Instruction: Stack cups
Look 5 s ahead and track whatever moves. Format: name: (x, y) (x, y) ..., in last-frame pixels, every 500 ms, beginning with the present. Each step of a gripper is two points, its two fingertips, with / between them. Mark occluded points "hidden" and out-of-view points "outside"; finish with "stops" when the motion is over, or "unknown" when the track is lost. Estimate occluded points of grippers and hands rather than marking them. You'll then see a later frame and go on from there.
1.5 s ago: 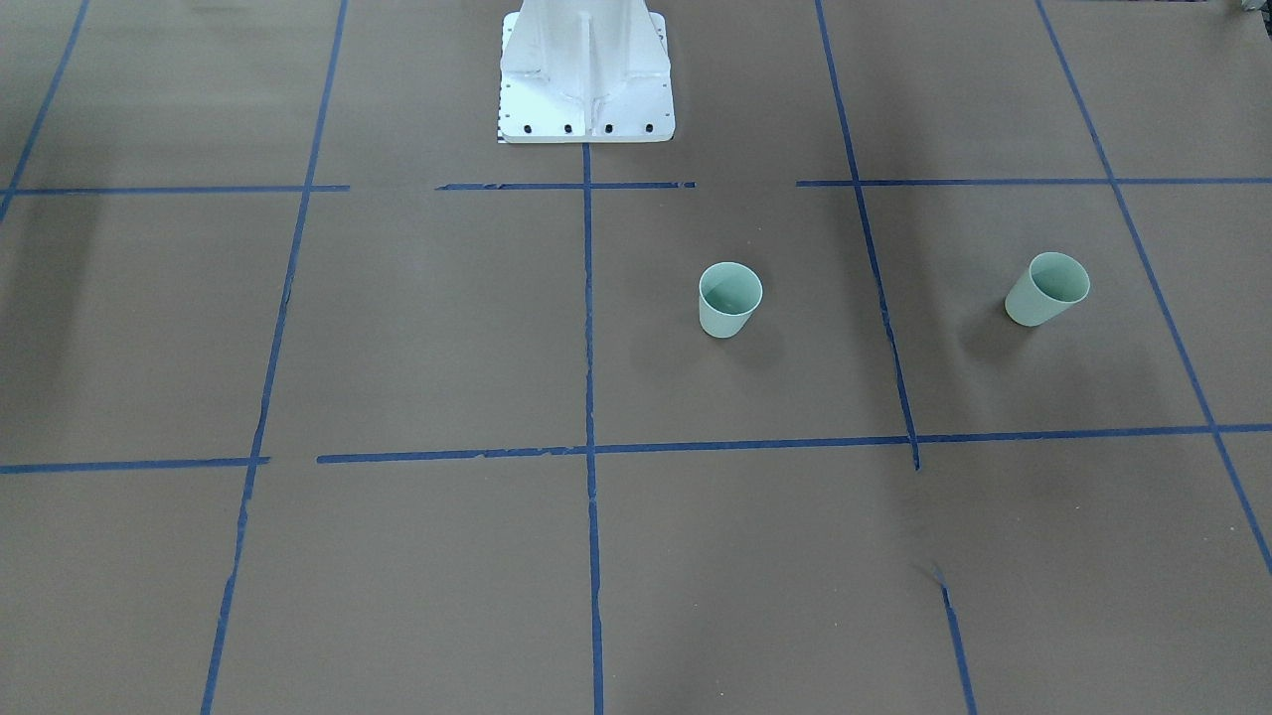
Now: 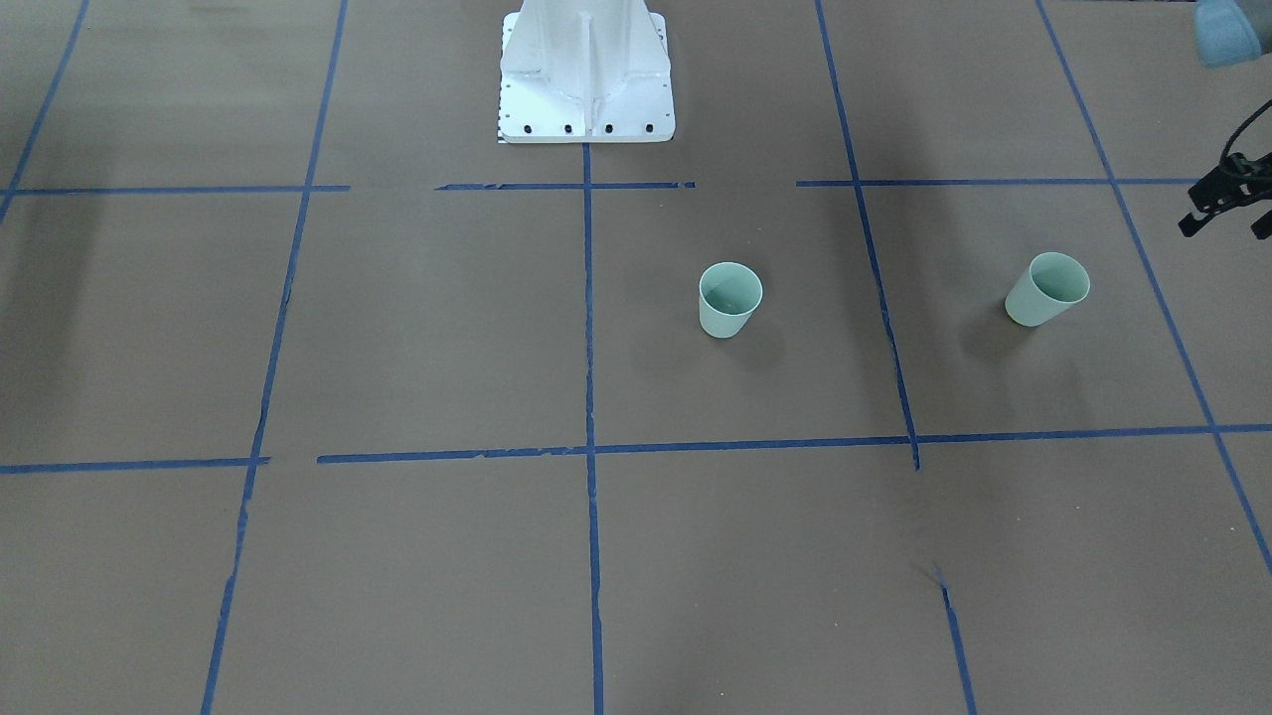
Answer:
mint green cup: (1045, 290) (1045, 290) (1045, 290) (1045, 290) (1034, 290) (929, 290) (830, 289) (788, 276) (745, 264) (733, 279) (729, 290)
robot's left gripper: (1252, 235)/(1184, 232) (1133, 250)/(1075, 253) (1122, 271)/(1066, 278) (1095, 282)/(1064, 287) (1074, 282)/(1072, 282) (1008, 279)/(1006, 279) (855, 274)/(853, 275) (787, 257)/(785, 258) (770, 247)/(768, 248) (788, 240)/(755, 257) (844, 242)/(782, 265)

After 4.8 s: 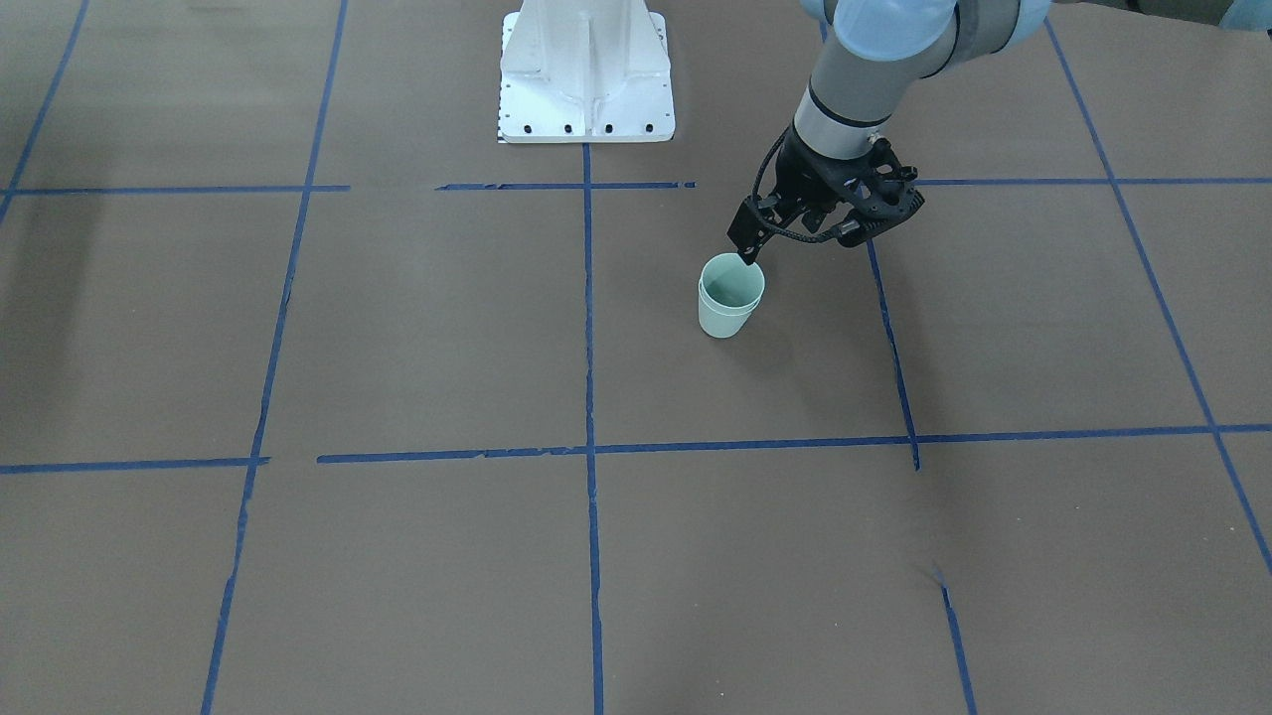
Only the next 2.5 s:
robot's left gripper: (807, 232)/(750, 259) (946, 259)/(879, 273) (1230, 255)/(1147, 248) outside stops

